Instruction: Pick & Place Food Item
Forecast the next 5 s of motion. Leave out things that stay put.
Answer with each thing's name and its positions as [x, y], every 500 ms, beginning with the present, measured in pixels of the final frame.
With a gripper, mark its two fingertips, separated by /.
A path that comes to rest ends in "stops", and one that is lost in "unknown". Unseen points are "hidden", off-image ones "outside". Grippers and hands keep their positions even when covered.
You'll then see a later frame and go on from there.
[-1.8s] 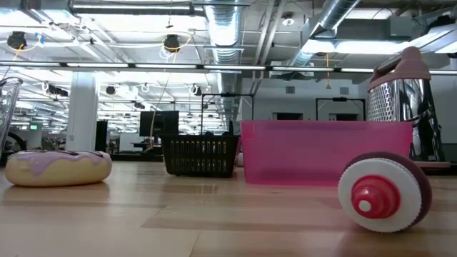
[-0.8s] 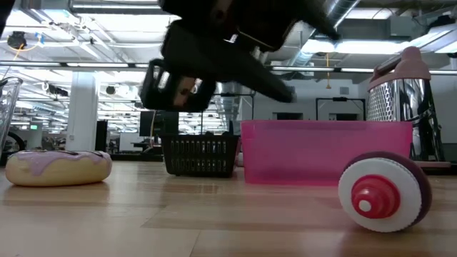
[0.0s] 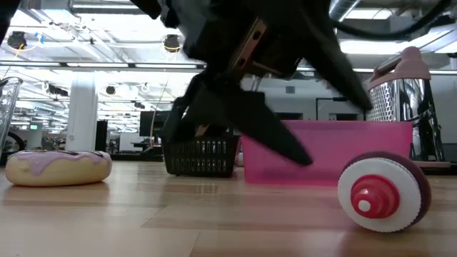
red-capped sauce bottle: [385, 192] [385, 192] [385, 192] [385, 192] [385, 192] [385, 192] [385, 192] [385, 192] [371, 182] [349, 165] [300, 4]
robot's left gripper: [310, 158]/[364, 106] [306, 181]/[365, 130] [351, 128]/[420, 44] outside outside outside outside outside outside outside outside
robot's right gripper: outside outside outside outside outside outside outside [441, 42]/[336, 78] [448, 190]/[357, 179] [422, 191]/[366, 185] outside/[268, 26]

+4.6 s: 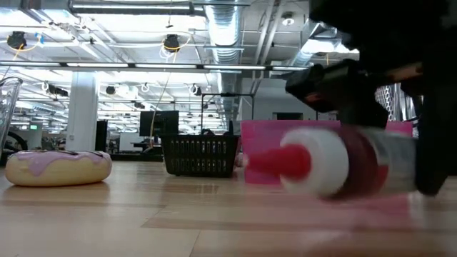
red-capped sauce bottle: [344, 162] [300, 4] hidden hidden hidden hidden hidden hidden hidden hidden hidden
robot's right gripper: [415, 178]/[364, 174] outside outside outside outside outside outside outside outside outside/[324, 27] outside/[399, 9]

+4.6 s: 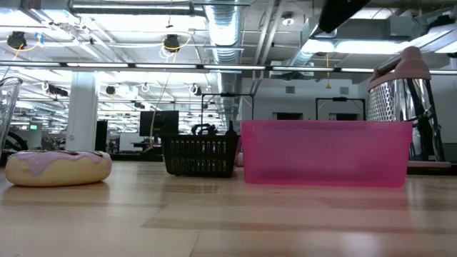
small pink basket: [239, 157] [239, 157] [239, 157] [239, 157] [239, 157] [239, 157] [239, 157] [239, 157] [236, 149] [231, 138] [230, 102]
robot's right gripper: outside/[331, 28] outside [266, 30]/[285, 41] [275, 72]/[272, 76] [255, 107]/[251, 107] [255, 135]/[251, 134] [256, 148]/[253, 147] [255, 159]/[251, 157] [252, 163]/[249, 161] [250, 148]/[248, 148] [248, 89]/[246, 96]

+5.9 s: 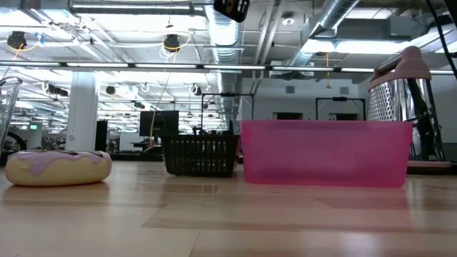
small pink basket: [232, 4] [231, 3] [230, 1] hidden hidden [223, 0] [226, 0] [229, 0] [246, 1] [298, 2] hidden

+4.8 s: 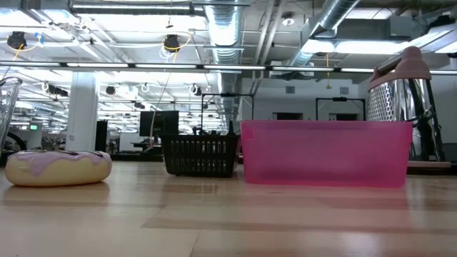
tan toy bread: hidden hidden hidden hidden hidden hidden hidden hidden hidden [243, 81] [216, 101]
robot's right gripper: outside outside outside outside outside outside outside outside [385, 11]/[393, 31] [228, 74]/[237, 84] [203, 96]/[210, 104]

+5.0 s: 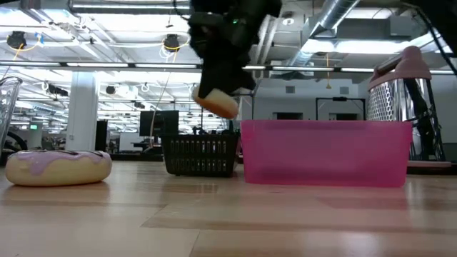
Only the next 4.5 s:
tan toy bread: [216, 101] [208, 115] [211, 126] [209, 145] [207, 161] stops
robot's left gripper: outside outside outside outside outside outside [99, 80]/[72, 60] [104, 134]/[75, 127] [107, 143]/[81, 139] [97, 152]/[70, 151]
robot's right gripper: [203, 96]/[210, 104] [199, 114]/[206, 119] [201, 126]/[207, 130] [205, 139]/[212, 143] [207, 140]/[216, 143] [221, 61]/[228, 73] outside outside outside outside

